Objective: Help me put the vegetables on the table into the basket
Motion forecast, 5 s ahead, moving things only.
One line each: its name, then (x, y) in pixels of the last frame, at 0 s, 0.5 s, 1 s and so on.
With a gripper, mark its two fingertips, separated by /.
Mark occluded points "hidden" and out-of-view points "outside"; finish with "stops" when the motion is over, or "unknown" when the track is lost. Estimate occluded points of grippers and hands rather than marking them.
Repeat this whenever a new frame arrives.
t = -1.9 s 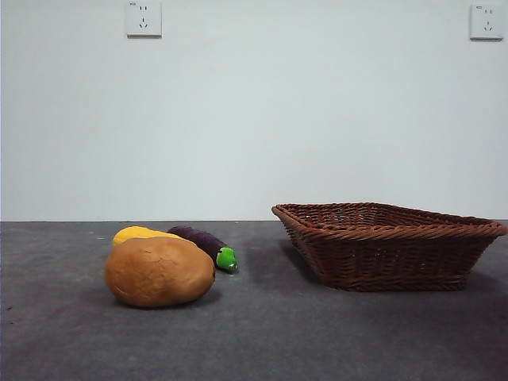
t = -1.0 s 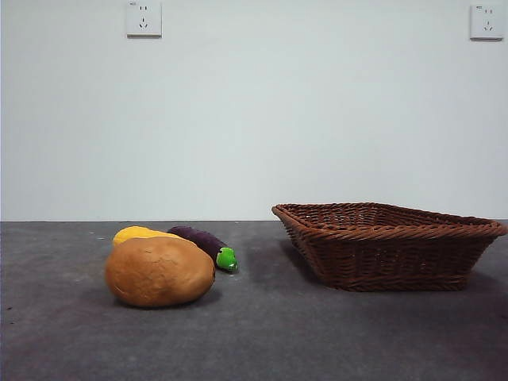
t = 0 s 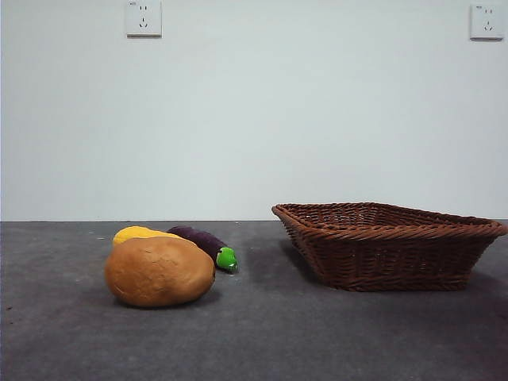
brown wicker basket: (387, 246) (387, 246) (387, 246) (387, 246) (387, 246) (387, 246) (389, 243) (394, 215) (393, 160) (384, 140) (383, 144)
left gripper: outside outside outside (16, 146)/(20, 141) (14, 152)/(18, 146) (9, 163)/(14, 156) (12, 160)/(17, 154) (38, 156)/(43, 152) (77, 168)/(88, 165) (95, 197)/(128, 187) (97, 237)/(159, 219)
right gripper: outside outside outside (501, 129)/(506, 133) (451, 139)/(498, 162) (402, 184)/(475, 214) (408, 220)/(447, 234) (428, 205)/(436, 207) (429, 151)/(437, 152) (419, 134)/(427, 136) (418, 138)/(425, 140)

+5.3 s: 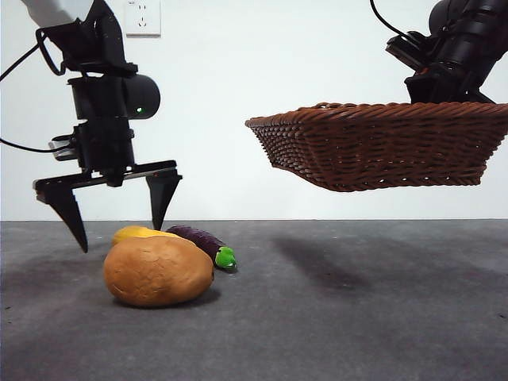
brown wicker basket: (383, 144) (383, 144) (385, 143) (387, 158) (361, 169) (334, 168) (366, 170) (415, 172) (422, 173) (425, 170) (405, 166)
yellow corn cob: (152, 244) (151, 244) (146, 244) (171, 150) (217, 113) (246, 156) hidden (332, 180) (335, 181) (338, 182) hidden
brown potato: (160, 271) (160, 271) (160, 271) (160, 271) (160, 271) (160, 271) (160, 271) (160, 271) (159, 272) (173, 231) (241, 130)
left gripper: (86, 252)/(156, 235) (106, 257)/(156, 241) (121, 253)/(158, 242) (156, 155)/(183, 144) (199, 105)/(237, 83) (199, 96)/(236, 74) (147, 80)/(153, 73) (135, 200)/(141, 185) (160, 269)/(162, 248) (186, 259)/(171, 238) (269, 137)/(220, 137)
right gripper: (418, 138)/(425, 140) (418, 138)/(425, 140) (419, 136)/(427, 138) (419, 144)/(426, 145) (391, 148)/(399, 149) (365, 145)/(372, 146) (396, 148)/(404, 149) (446, 152)/(454, 153) (452, 153)/(460, 154) (454, 152)/(462, 153) (433, 148)/(441, 149)

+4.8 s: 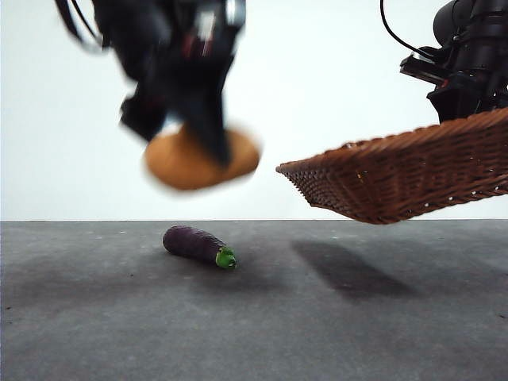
brown wicker basket: (421, 164) (378, 168) (375, 164) (405, 176) (437, 179) (432, 176) (423, 169) (421, 165) (413, 163) (388, 157) (348, 139)
yellow corn cob: hidden hidden hidden (312, 190) (341, 191) hidden hidden hidden hidden hidden hidden
brown potato: (202, 156) (311, 86) (343, 134) (358, 180) (391, 181) (386, 177) (377, 169) (374, 164) (373, 164) hidden (278, 127)
purple eggplant with green stem: (199, 247) (199, 247) (199, 247) (199, 247) (199, 247) (199, 247) (199, 247) (196, 248) (207, 212) (264, 97) (267, 87)
left gripper: (225, 167)/(181, 155) (347, 86)/(287, 107) (363, 138)/(316, 153) (220, 172)/(288, 157) (172, 194)/(241, 168) (153, 245)/(223, 220) (158, 249)/(221, 229) (170, 255)/(210, 240) (197, 220)/(225, 209) (252, 104)/(293, 95) (253, 93)/(319, 74)
right gripper: (449, 148)/(457, 149) (404, 148)/(412, 149) (400, 144)/(408, 145) (435, 154)/(443, 154) (468, 156)/(476, 157) (462, 155)/(470, 156) (453, 151)/(461, 152) (449, 148)/(457, 149) (440, 147)/(448, 148) (415, 145)/(423, 145) (377, 128)/(385, 129)

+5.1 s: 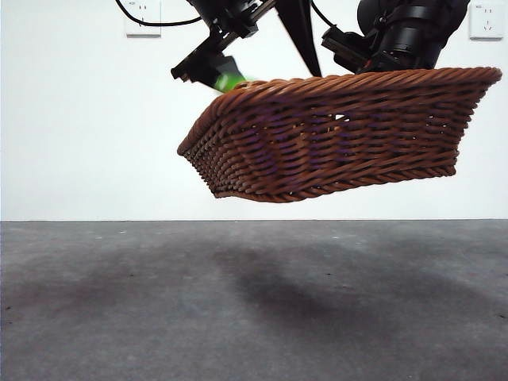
brown wicker basket: (335, 133) (359, 167) (400, 228) (406, 246) stops
yellow corn cob: hidden (270, 171) (317, 220) (329, 228) stops
brown potato: (278, 127) (306, 166) (355, 223) (365, 237) stops
purple eggplant with green stem: (262, 97) (298, 145) (351, 202) (367, 217) stops
right gripper: (365, 121)/(373, 122) (388, 145)/(396, 145) (429, 210)/(437, 212) (432, 231)/(456, 235) (421, 223)/(483, 232) outside outside outside outside (487, 21)/(491, 21) (487, 21)/(491, 21)

